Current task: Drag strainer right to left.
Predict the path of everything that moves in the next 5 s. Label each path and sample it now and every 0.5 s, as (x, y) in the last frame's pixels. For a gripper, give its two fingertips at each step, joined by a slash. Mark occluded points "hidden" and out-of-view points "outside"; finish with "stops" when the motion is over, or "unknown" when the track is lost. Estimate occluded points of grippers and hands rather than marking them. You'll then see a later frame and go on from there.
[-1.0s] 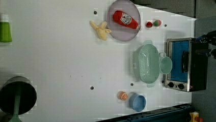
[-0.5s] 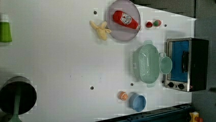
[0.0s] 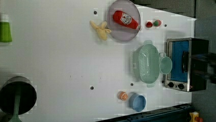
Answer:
green oval strainer: (147, 64) (147, 64) (147, 64) (143, 65) (139, 65) (132, 65) (124, 66) (115, 67) (105, 67) (95, 68) (85, 68)
black robot gripper: (191, 57)/(193, 72) (150, 63)/(154, 77) (139, 60)/(142, 73) (135, 61)/(137, 76) (131, 60)/(133, 75) (123, 59)/(124, 75) (114, 59)/(114, 75) (104, 59)/(104, 75) (93, 59)/(93, 76) (81, 60)/(82, 78) (69, 61)/(71, 79)

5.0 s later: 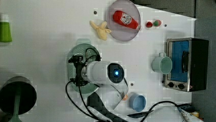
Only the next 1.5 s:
black robot gripper: (69, 61)/(70, 80) (81, 60)/(84, 78) (132, 51)/(135, 70) (182, 40)/(183, 61)

